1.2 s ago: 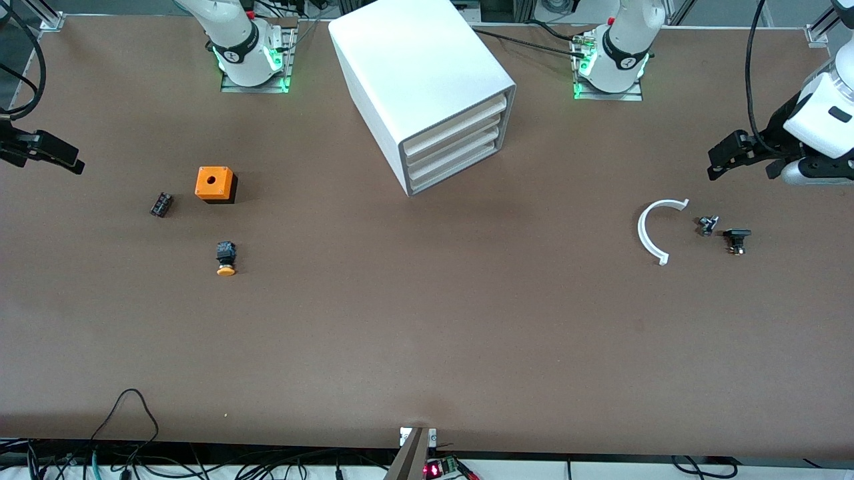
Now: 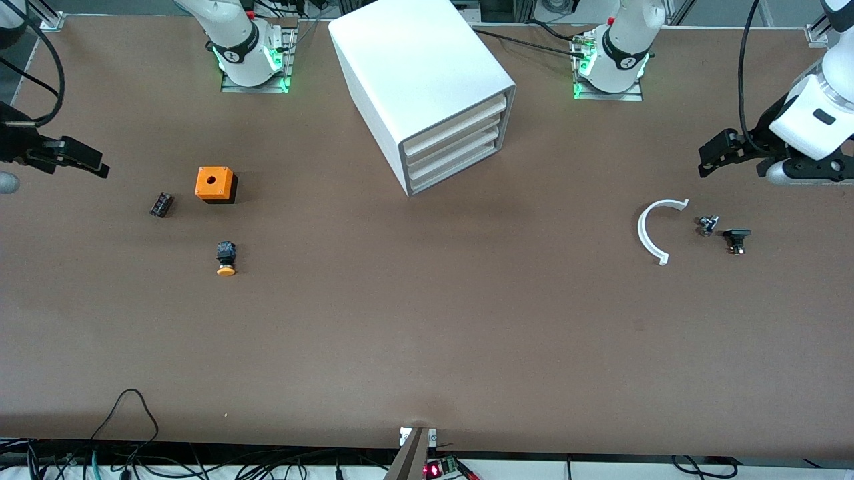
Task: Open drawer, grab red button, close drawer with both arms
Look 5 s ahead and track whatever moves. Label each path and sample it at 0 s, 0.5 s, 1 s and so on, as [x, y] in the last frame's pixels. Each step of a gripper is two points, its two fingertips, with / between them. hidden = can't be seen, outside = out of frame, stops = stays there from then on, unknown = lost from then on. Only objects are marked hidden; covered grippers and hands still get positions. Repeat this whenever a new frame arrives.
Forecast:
white drawer: [436, 99] [436, 99] [436, 99] [436, 99] [436, 99] [447, 119] [463, 151] [470, 163] stops
robot's left gripper: [701, 172]/[754, 172] [625, 189]/[669, 194] [528, 190]/[556, 196] [472, 150]/[492, 159] [463, 124]/[483, 134] [466, 122]/[475, 128] [501, 178]/[504, 180] [520, 212]/[538, 223] [616, 213]/[649, 233] [708, 153]/[763, 167] [723, 154]/[780, 165]
robot's right gripper: [57, 170]/[106, 174] [97, 186]/[146, 186] [153, 201]/[201, 195] [198, 216]/[244, 206] [231, 219]/[276, 206] [264, 221]/[307, 204] [281, 223]/[324, 203] [380, 222]/[412, 190] [427, 211]/[439, 170] [453, 193]/[452, 153] [462, 189]/[455, 151]

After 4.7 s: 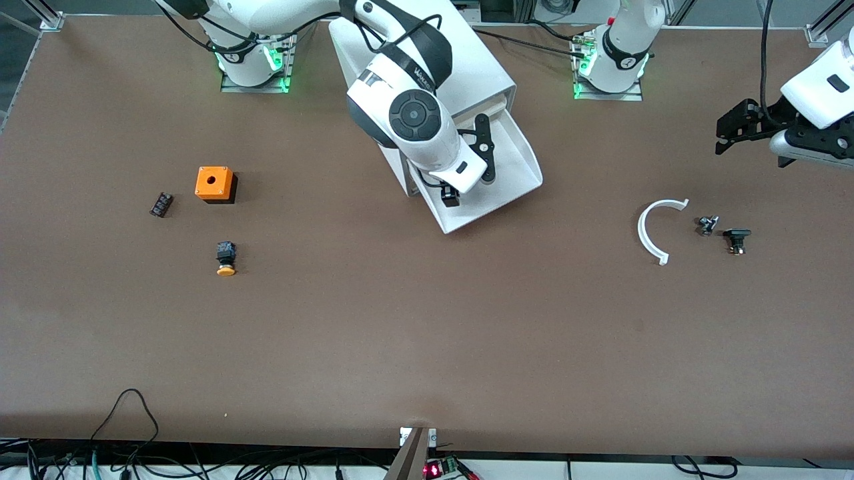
white drawer: [470, 163] [470, 163] [470, 163] [470, 163] [470, 163] [470, 163] [470, 163] [470, 163] [464, 152] [447, 118] [438, 101]
robot's left gripper: [718, 150]/[776, 162] [723, 154]/[780, 165] [723, 154]/[779, 165] [723, 155]/[779, 165] [722, 155]/[779, 166] [720, 166]/[776, 176] [658, 207]/[707, 211] [567, 240]/[608, 237] [496, 224]/[530, 215] [459, 180]/[493, 172] [449, 156]/[483, 151]
robot's right gripper: [454, 196]/[450, 156] [466, 183]/[459, 146] [462, 187]/[455, 151] [462, 188]/[455, 153] [463, 184]/[459, 164] [470, 183]/[467, 167] [465, 193]/[471, 176] [327, 249]/[346, 240] [260, 259]/[278, 258] [262, 258]/[283, 258] [217, 248]/[260, 253]

